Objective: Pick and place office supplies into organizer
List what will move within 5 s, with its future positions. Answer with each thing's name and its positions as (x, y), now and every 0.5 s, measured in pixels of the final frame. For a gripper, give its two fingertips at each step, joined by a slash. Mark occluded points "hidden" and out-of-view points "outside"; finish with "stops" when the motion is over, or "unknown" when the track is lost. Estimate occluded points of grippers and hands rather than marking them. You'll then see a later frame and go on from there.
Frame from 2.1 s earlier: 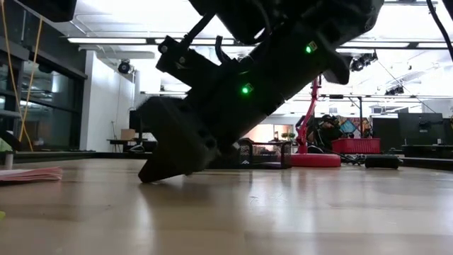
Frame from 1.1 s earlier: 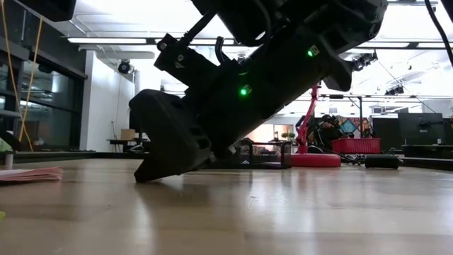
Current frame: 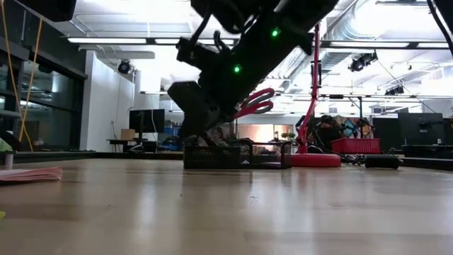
red-handled scissors: (241, 113) (245, 126) (249, 138) (253, 150) (253, 150) (253, 150) (253, 150) (253, 150) (254, 148) (255, 143) (257, 137)
robot's right gripper: (181, 134)/(184, 133) (201, 144)/(203, 143) (198, 146)/(204, 143) (194, 133)/(200, 127) (261, 141)/(261, 129) (271, 158)/(270, 143) (268, 157)/(266, 145) (268, 159)/(267, 147) (269, 159)/(269, 149) (268, 146)/(268, 144) (276, 137)/(276, 136)

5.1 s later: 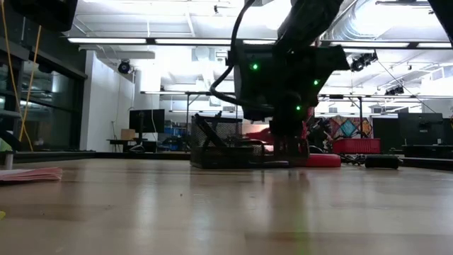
red-handled scissors: (258, 136) (260, 109) (251, 84) (239, 72) (247, 78) (259, 60) (261, 57) (253, 52) (234, 35) (228, 32) (225, 34)
robot's left gripper: outside outside outside outside outside (207, 4)/outside (237, 22)/(241, 11) (254, 19)/(258, 7) (258, 26)/(261, 16) (259, 21)/(264, 10) (260, 20)/(261, 18)
robot's right gripper: (275, 134)/(275, 134) (281, 103)/(280, 102) (274, 71)/(273, 70) (264, 54)/(264, 53) (275, 58)/(274, 57) (305, 34)/(303, 33) (310, 30)/(309, 29) (304, 29)/(303, 28) (289, 14)/(288, 13) (278, 1)/(277, 1) (276, 10)/(275, 9)

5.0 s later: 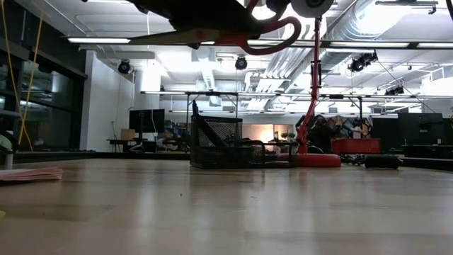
red-handled scissors: (225, 34) (226, 37) (229, 14) (224, 14) (217, 20) (212, 21) (208, 16) (210, 15) (216, 17) (220, 21) (222, 24)
robot's left gripper: (260, 20)/(261, 18) (258, 25)/(258, 24) outside outside outside outside outside outside outside outside outside
robot's right gripper: (276, 10)/(275, 9) outside outside outside (358, 14)/(361, 16) (311, 40)/(319, 38) (323, 44)/(326, 48) (316, 19)/(314, 23) (272, 1)/(275, 5) outside outside

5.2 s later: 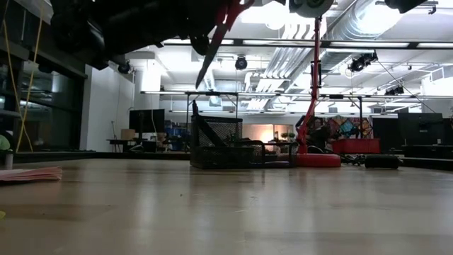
red-handled scissors: (223, 25) (229, 35) (234, 45) (240, 55) (236, 81) (232, 107) (220, 116) (212, 119) stops
robot's left gripper: outside (245, 32)/(245, 21) (227, 72)/(229, 59) (191, 23)/outside outside outside outside outside (144, 15)/outside (123, 55)/(133, 28) (89, 110)/(100, 96)
robot's right gripper: outside outside outside (244, 22)/(244, 22) (236, 48)/(236, 48) (227, 75)/(228, 75) (221, 53)/(225, 55) (244, 17)/(232, 28) (285, 83)/(279, 82) (311, 101)/(301, 98) (308, 100)/(300, 99)

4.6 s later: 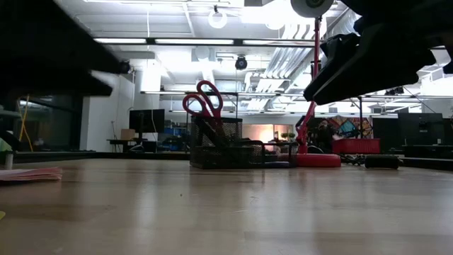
robot's left gripper: (114, 70)/(123, 47) (89, 109)/(101, 95) (91, 106)/(105, 90) (88, 102)/(108, 79) (76, 110)/(94, 86) (36, 113)/outside (9, 123)/outside (18, 183)/outside (0, 186)/outside outside (26, 176)/outside

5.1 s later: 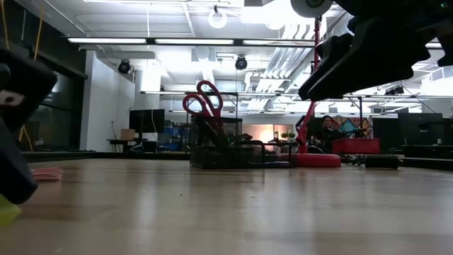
yellow eraser: (4, 211) (16, 212) (16, 210) (33, 208) (37, 208) stops
robot's left gripper: (34, 173)/outside (141, 135)/(139, 137) outside outside outside (44, 78)/outside outside (58, 145)/outside (74, 174)/(23, 173) (65, 192)/(1, 207) (76, 195)/(37, 211)
robot's right gripper: (308, 98)/(298, 97) (305, 104)/(296, 103) (308, 125)/(298, 121) (304, 120)/(295, 117) (304, 120)/(295, 117) (306, 121)/(296, 118) (304, 118)/(294, 115) stops

